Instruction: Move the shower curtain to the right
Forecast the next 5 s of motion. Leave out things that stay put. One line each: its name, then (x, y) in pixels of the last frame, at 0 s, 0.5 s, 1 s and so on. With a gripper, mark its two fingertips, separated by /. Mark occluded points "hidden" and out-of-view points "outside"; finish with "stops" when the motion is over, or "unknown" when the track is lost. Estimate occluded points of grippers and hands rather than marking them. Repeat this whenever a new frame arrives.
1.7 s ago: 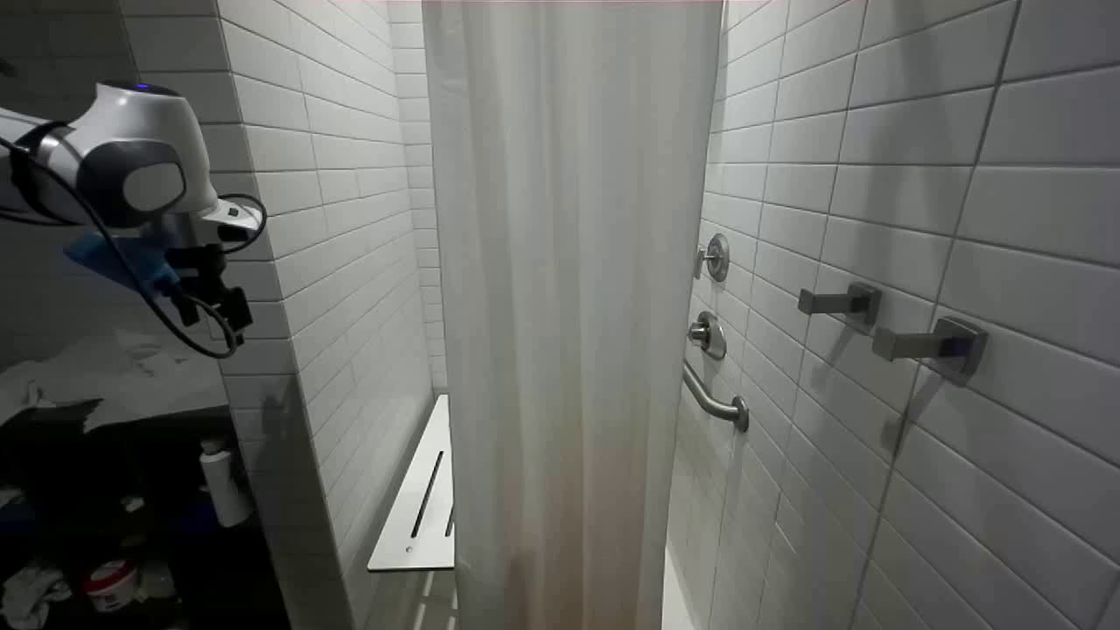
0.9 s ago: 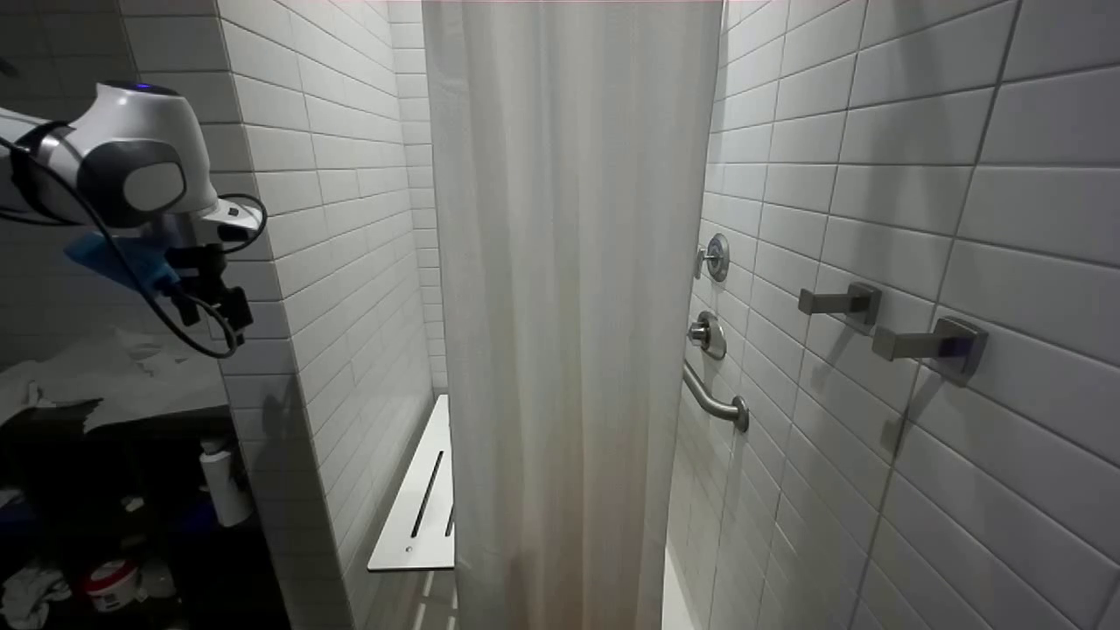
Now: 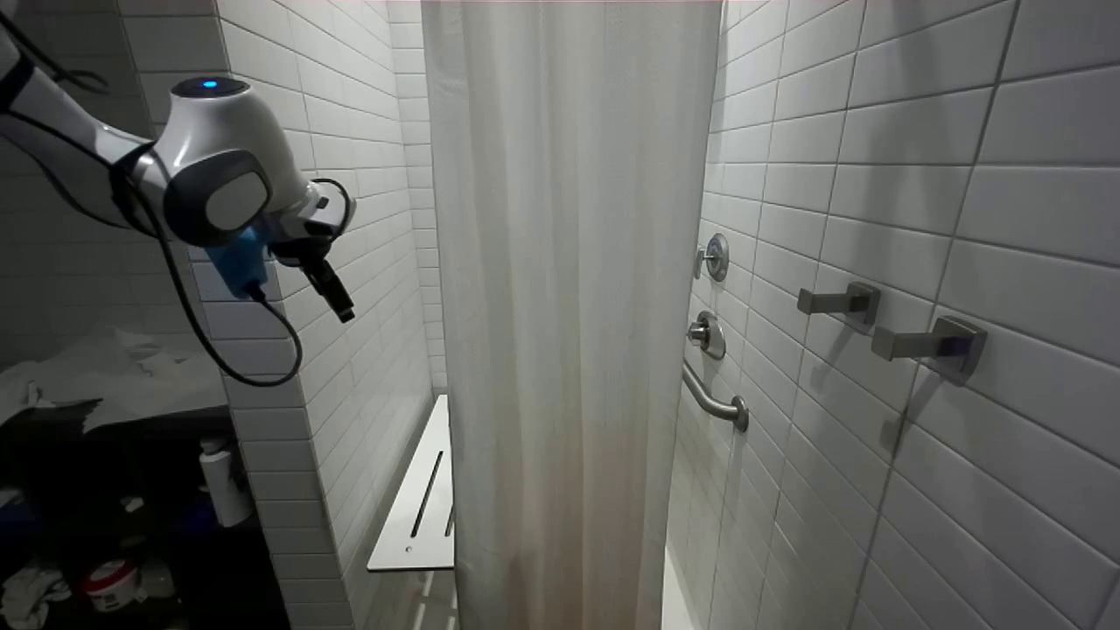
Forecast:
gripper: (350, 323)/(326, 294) (404, 302)/(375, 278) (421, 286)/(402, 272) (416, 289)/(393, 273) (388, 270)/(360, 251) (389, 256)/(363, 238) (421, 243)/(398, 225) (428, 237)/(405, 219) (428, 237)/(405, 220) (427, 234)/(403, 217) (430, 195)/(403, 184)

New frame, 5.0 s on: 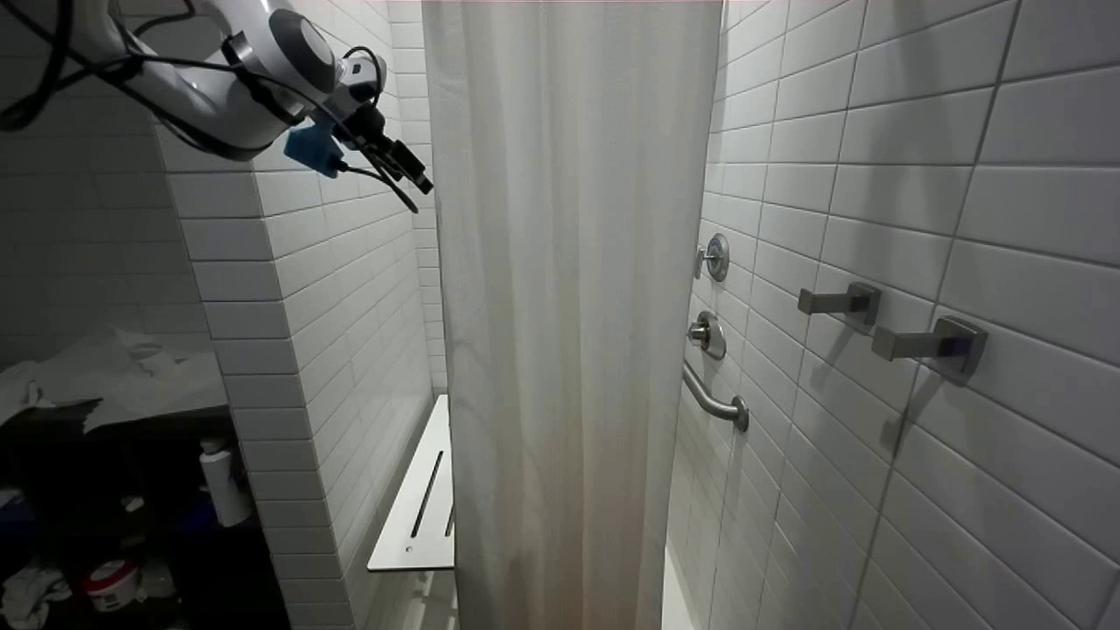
white shower curtain: (565, 301) (565, 302) (565, 302) (567, 304) (573, 309) (582, 316) (595, 324) (614, 329) (637, 332) (649, 328) (640, 307)
gripper: (430, 195)/(403, 184) (455, 174)/(431, 169) (460, 173)/(449, 171) (460, 163)/(459, 163) (487, 152)/(486, 152) (523, 141)/(523, 140) (555, 132)/(555, 131) (598, 125)/(598, 124) (622, 133)/(622, 132) (647, 138)/(647, 138) (668, 139)/(667, 138)

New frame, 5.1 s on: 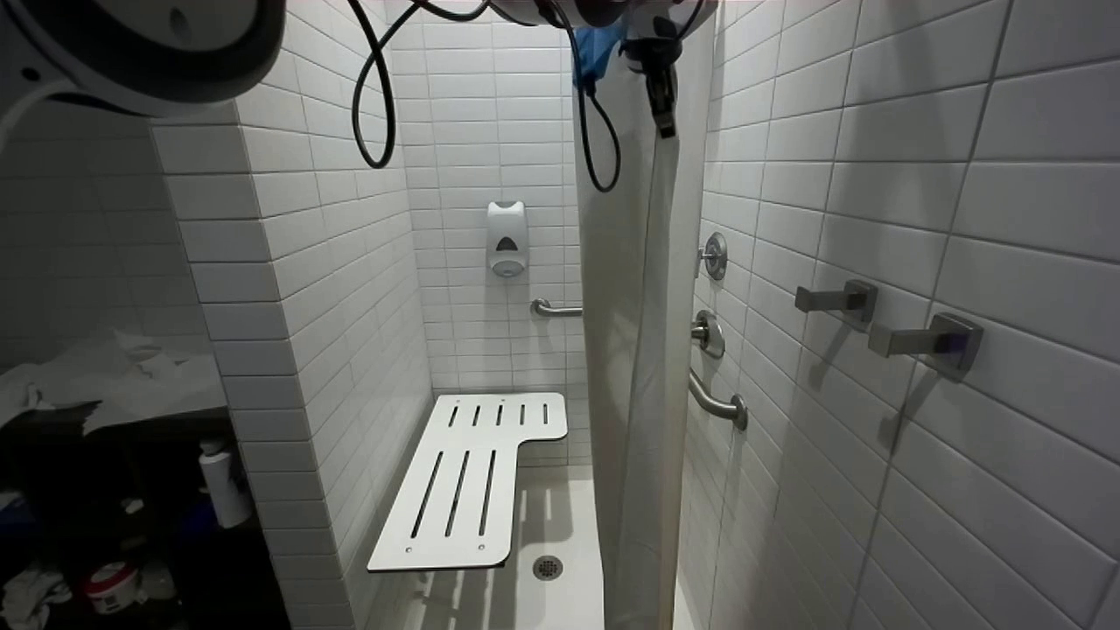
white shower curtain: (639, 304) (623, 299) (621, 297) (619, 298) (616, 304) stops
gripper: (669, 139)/(669, 138) (671, 144)/(670, 134) (655, 140)/(650, 112) (589, 106)/(574, 80) (498, 119)/(477, 100) (446, 169)/(426, 155) (443, 178)/(424, 165) (443, 178)/(424, 165) (445, 180)/(425, 166) (446, 208)/(428, 196) (480, 226)/(464, 217)

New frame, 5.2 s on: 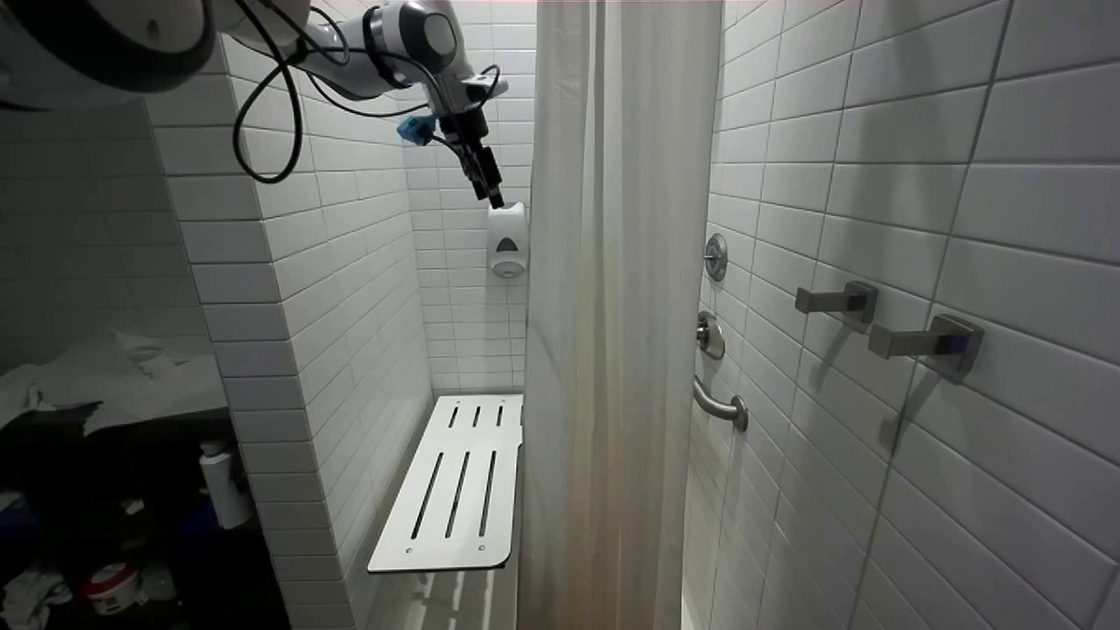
white shower curtain: (614, 310) (613, 311) (614, 311) (614, 308) (611, 308) (606, 313) (605, 309) (598, 308) (589, 308) (607, 305) (612, 306)
gripper: (499, 209)/(484, 201) (541, 116)/(523, 117) (560, 90)/(545, 98) (568, 41)/(561, 48) (570, 13)/(570, 13) (573, 13)/(573, 13) (564, 20)/(564, 20) (544, 19)/(544, 18) (529, 23)/(530, 16) (494, 70)/(487, 55) (493, 78)/(482, 61)

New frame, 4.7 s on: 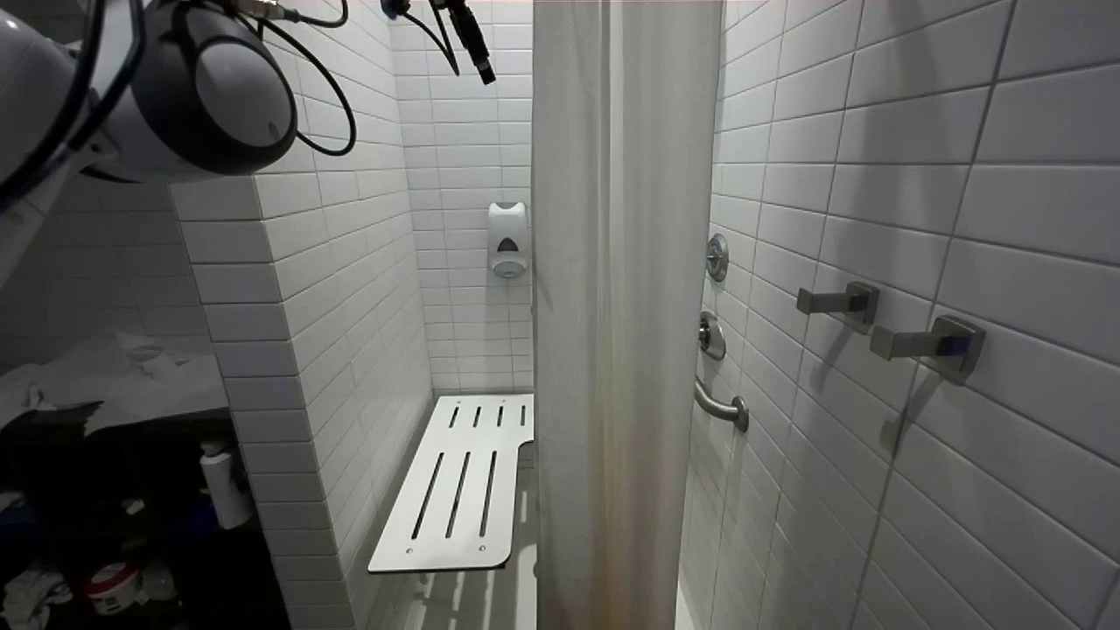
white shower curtain: (614, 304) (611, 307) (608, 308) (606, 308) (607, 310) (608, 312) (614, 315) (625, 316) (634, 316) (640, 317) (648, 310)
gripper: (491, 82)/(480, 65) (492, 78)/(481, 61) (492, 78)/(481, 61) (492, 78)/(481, 61) (499, 80)/(487, 61) (528, 76)/(520, 53) (555, 79)/(552, 56) (579, 79)/(580, 70) (605, 72)/(606, 71) (633, 64)/(633, 64) (645, 61)/(645, 61)

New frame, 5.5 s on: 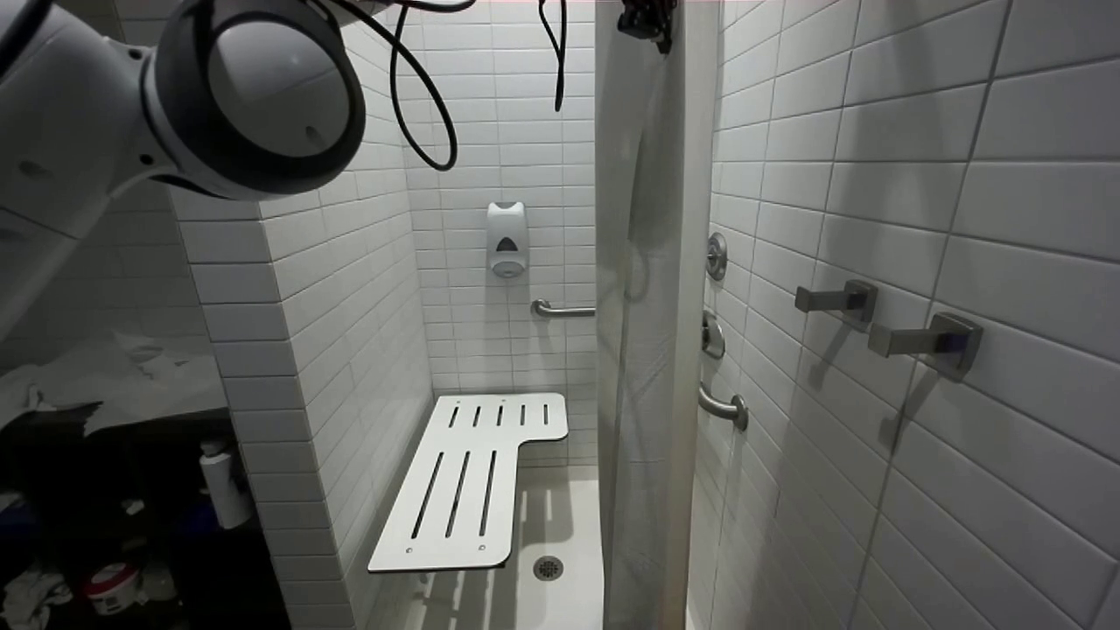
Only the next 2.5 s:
gripper: (669, 54)/(670, 53) (683, 50)/(683, 49) (695, 46)/(695, 46) (706, 41)/(706, 41) (697, 84)/(715, 68) (646, 65)/(670, 32)

